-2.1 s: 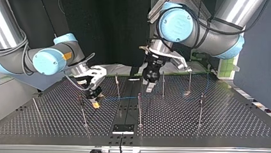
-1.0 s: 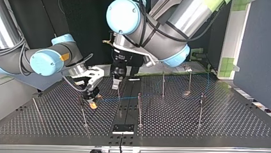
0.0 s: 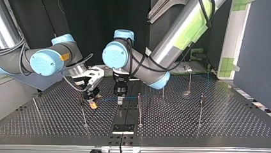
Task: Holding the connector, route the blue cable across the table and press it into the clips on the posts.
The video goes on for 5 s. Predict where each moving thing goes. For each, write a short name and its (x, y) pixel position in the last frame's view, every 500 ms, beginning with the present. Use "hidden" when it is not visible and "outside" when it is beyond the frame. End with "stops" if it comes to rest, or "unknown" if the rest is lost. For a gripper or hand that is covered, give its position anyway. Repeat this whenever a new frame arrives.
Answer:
blue cable with connector: (156, 90) (155, 92) (155, 93) (155, 92) (155, 89) (156, 85) (155, 83) (155, 83) (155, 84) stops
robot's left gripper: (120, 100) (124, 102) (126, 102) (125, 98) (127, 92) (126, 82) (125, 72) (124, 71) (125, 78) (128, 83) (130, 86)
robot's right gripper: (97, 102) (97, 102) (97, 102) (98, 101) (100, 89) (100, 80) (97, 72) (97, 67) (98, 70) (94, 77) (89, 80)

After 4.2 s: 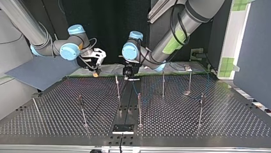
robot's left gripper: (126, 79) (129, 86) (130, 84) (129, 79) (123, 76) (111, 69) (105, 67) (107, 68) (106, 76) stops
robot's right gripper: (97, 72) (92, 79) (89, 81) (89, 83) (90, 82) (86, 83) (85, 83) stops

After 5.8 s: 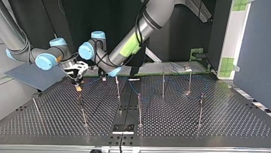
blue cable with connector: (150, 87) (148, 88) (146, 89) (142, 89) (138, 90) stops
robot's left gripper: (104, 80) (102, 82) (91, 89) (86, 98) (91, 92) (99, 104) (99, 109) (100, 104) (98, 97) (93, 97) (97, 100)
robot's right gripper: (81, 86) (74, 93) (64, 96) (51, 100) (50, 100) (55, 99) (51, 103) (51, 103) (52, 103) (54, 102) (58, 102)

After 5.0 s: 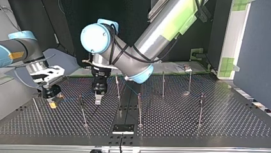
robot's left gripper: (97, 100) (103, 95) (103, 86) (108, 79) (114, 73) (130, 72) (139, 69) (142, 63) (147, 57) (151, 50) (151, 50)

